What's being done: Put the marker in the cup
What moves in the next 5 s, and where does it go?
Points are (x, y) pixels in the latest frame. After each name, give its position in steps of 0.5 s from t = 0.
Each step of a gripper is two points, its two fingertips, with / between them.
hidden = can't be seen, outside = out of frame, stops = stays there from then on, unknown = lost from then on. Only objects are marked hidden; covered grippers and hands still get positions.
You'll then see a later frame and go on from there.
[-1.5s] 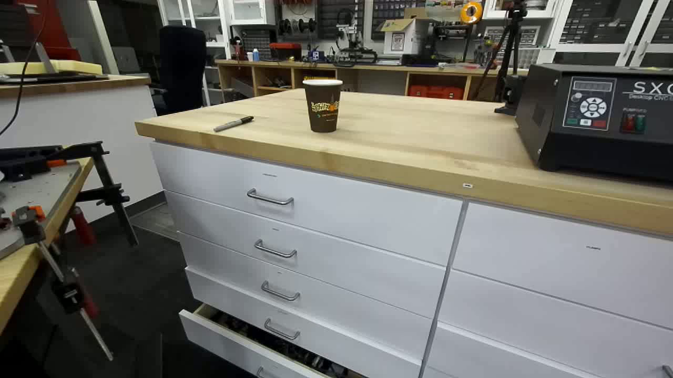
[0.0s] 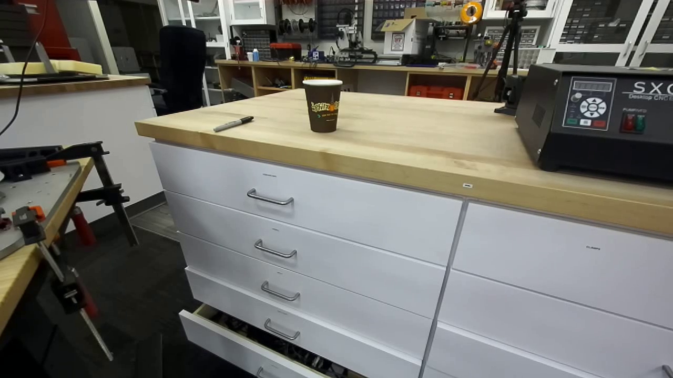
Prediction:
grey marker with black cap: (233, 124) (233, 124) (233, 124) (233, 124) (233, 124) (233, 124) (233, 124) (233, 124) (222, 120) (231, 100) (247, 80)
black robot gripper: outside outside outside (210, 88)/(241, 91) (213, 99)/(242, 103) (216, 111)/(242, 116) (220, 119)/(241, 124) (226, 124)/(236, 126) (218, 120)/(225, 122) (228, 100)/(235, 102) (246, 80)/(251, 82)

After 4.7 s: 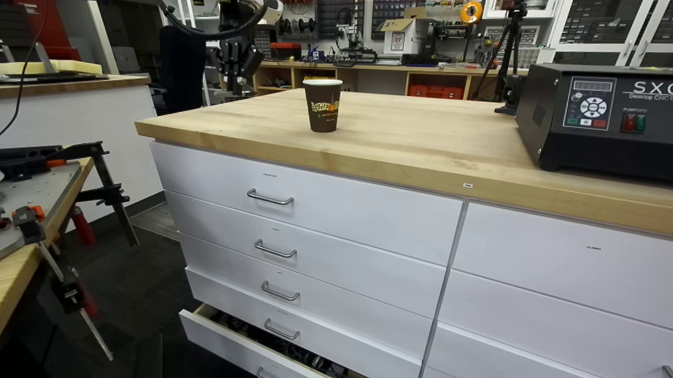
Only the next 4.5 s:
grey marker with black cap: (233, 93) (258, 74) (275, 63) (284, 58) (293, 63) (301, 73) stops
black robot gripper: (231, 93)/(238, 96) (256, 73)/(262, 75) (269, 61)/(276, 63) (274, 54)/(280, 56) (283, 60)/(289, 62) (295, 72)/(301, 74) stops

